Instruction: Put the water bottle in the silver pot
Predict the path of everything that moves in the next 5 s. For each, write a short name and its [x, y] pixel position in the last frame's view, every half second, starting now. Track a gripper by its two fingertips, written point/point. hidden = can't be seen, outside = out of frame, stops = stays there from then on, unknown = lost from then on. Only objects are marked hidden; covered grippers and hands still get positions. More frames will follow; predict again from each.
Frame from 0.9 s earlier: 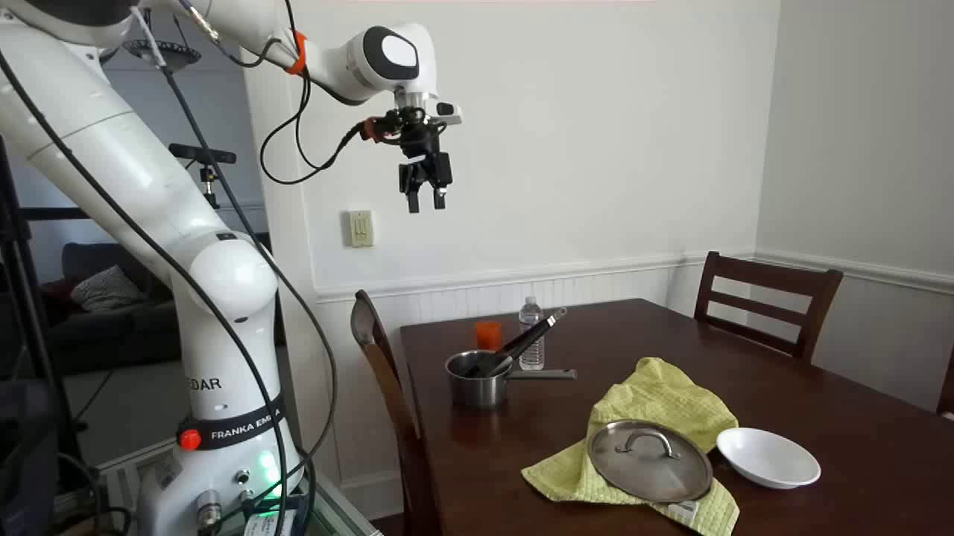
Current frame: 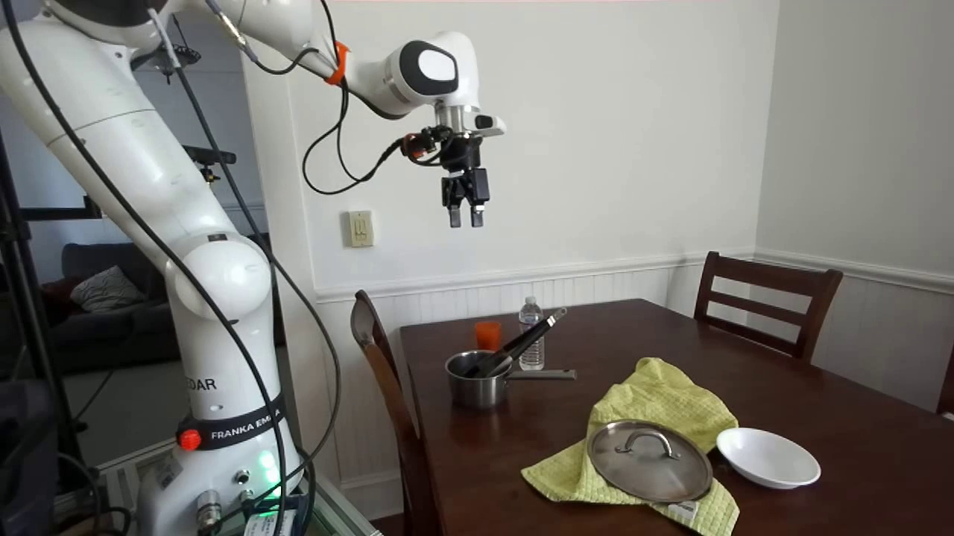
clear plastic water bottle: [531, 333] [531, 333] [531, 333] [531, 333] [531, 333] [531, 333] [531, 333] [531, 333] [524, 332] [497, 315] [467, 288]
gripper: [479, 226]/[459, 228] [505, 273]/[485, 272] [503, 280]/[481, 282] [540, 268]/[516, 267] [545, 282]/[521, 274] [541, 301]/[522, 292] [537, 304]/[522, 296] [536, 304]/[525, 299] [534, 303]/[527, 301] [499, 284]/[491, 282] [468, 252]/[461, 251]

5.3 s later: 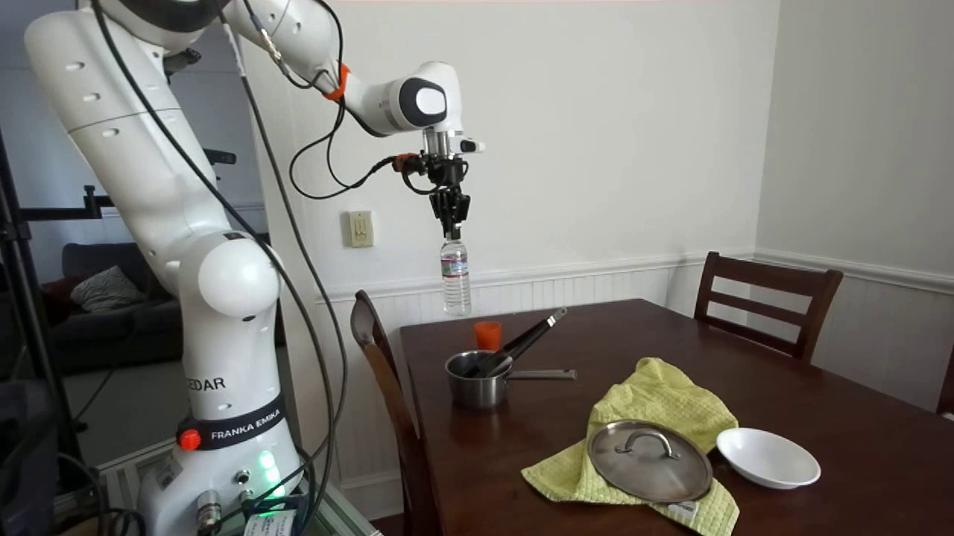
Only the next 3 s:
clear plastic water bottle: [455, 275] [467, 284] [470, 310] [474, 327] [477, 339] [477, 350] [477, 356]
gripper: [458, 239]/[451, 238] [469, 245]/[464, 242] [475, 274]/[471, 269] [481, 290]/[477, 285] [483, 305]/[480, 300] [486, 318]/[482, 313] [473, 313]/[465, 305]

